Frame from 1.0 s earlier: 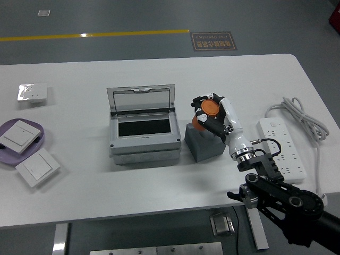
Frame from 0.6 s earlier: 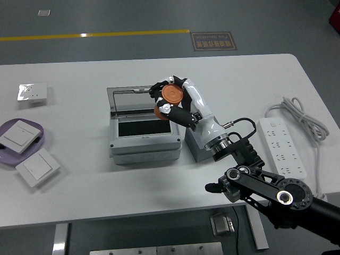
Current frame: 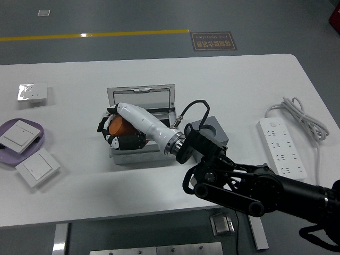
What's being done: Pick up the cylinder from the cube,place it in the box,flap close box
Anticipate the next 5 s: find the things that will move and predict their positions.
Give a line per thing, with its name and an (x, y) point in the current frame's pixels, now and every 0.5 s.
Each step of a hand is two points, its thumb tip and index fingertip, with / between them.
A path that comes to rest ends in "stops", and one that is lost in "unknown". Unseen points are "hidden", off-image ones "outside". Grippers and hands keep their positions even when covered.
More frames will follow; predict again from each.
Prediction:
orange cylinder: (125, 126) (147, 124) (145, 115) (137, 128) (129, 125) (128, 128) (154, 128) (147, 131) hidden hidden hidden
transparent hinged box lid: (141, 99) (141, 99) (141, 99) (141, 99) (141, 99) (141, 99) (142, 98) (142, 99) (141, 100) (142, 112) (145, 121)
white and black robot hand: (108, 139)/(99, 129) (136, 131)/(131, 116) (133, 123)/(129, 108) (124, 135)/(117, 98) (112, 129)/(114, 89) (114, 100)/(120, 67) (124, 89)/(131, 60) (133, 91)/(139, 68) (136, 99)/(140, 79) (131, 128)/(130, 107) (141, 120)/(142, 99)
human hand on the left: outside outside (30, 43)/(38, 56) (116, 76)/(105, 101) (124, 88)/(109, 113) (123, 87)/(109, 114) (121, 87)/(110, 113) (121, 87)/(110, 113) (123, 88)/(110, 113) (124, 94)/(109, 114) (112, 88)/(94, 108)
human hand on the right: outside outside (122, 46)/(126, 48) (161, 87)/(179, 107) (160, 87)/(176, 109) (124, 118)/(129, 133) (145, 128)/(155, 131) (145, 116)/(154, 126) (158, 91)/(174, 114) (163, 95)/(178, 109) (147, 86)/(160, 97)

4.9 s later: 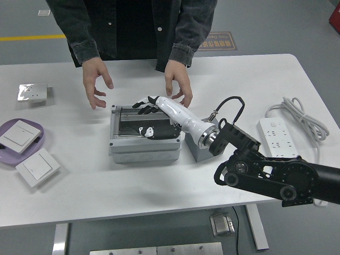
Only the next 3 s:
white and black robot hand: (133, 127)/(133, 107) (173, 90)/(177, 70) (246, 78)/(252, 65) (264, 73)/(269, 63) (261, 69)/(266, 59) (259, 69)/(263, 59) (260, 70)/(263, 61)
human hand on the right: (169, 95)/(185, 107) (58, 49)/(61, 56) outside outside outside outside outside

